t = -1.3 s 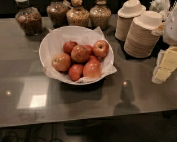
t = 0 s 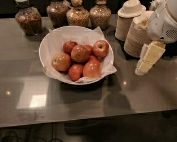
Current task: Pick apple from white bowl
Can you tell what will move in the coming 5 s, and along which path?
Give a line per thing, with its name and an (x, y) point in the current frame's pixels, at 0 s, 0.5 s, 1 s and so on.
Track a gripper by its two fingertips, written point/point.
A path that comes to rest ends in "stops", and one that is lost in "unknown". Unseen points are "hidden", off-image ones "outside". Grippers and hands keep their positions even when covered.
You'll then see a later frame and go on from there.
robot gripper with yellow fingers: (135, 27)/(139, 73) (129, 26)/(132, 71) (122, 25)/(125, 68) (115, 23)/(119, 65) (109, 24)/(114, 61) (106, 24)/(111, 60) (101, 27)/(105, 59) (100, 30)/(104, 62) (100, 31)/(105, 63) (100, 31)/(105, 62) (100, 30)/(105, 62)

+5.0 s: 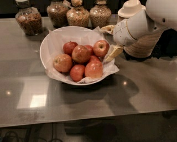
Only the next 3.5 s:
red apple: (101, 49) (101, 48) (101, 48) (101, 48) (102, 46) (100, 38) (100, 31) (96, 24)
robot gripper with yellow fingers: (100, 30)/(105, 62) (99, 34)/(103, 60) (99, 39)/(102, 58) (99, 39)/(102, 58) (100, 37)/(103, 57) (98, 29)/(101, 49) (97, 22)/(101, 43) (94, 12)/(98, 37)

